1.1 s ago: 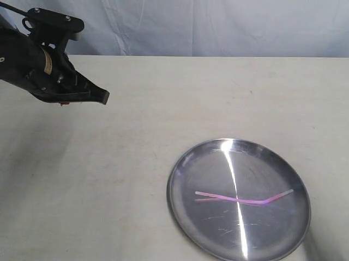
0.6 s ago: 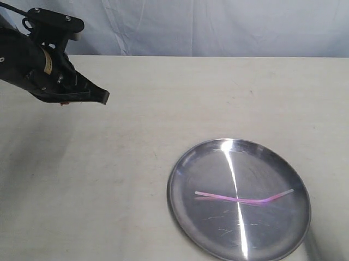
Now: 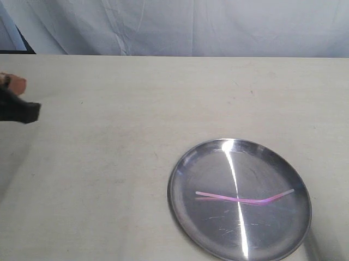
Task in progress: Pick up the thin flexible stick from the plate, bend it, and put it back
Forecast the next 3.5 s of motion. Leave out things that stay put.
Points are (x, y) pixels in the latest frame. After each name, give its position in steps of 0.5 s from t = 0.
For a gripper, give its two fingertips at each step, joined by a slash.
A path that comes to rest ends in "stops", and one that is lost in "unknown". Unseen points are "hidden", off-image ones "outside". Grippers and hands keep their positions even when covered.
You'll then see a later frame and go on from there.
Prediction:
robot's left gripper: (28, 88)/(29, 89) outside outside outside stops

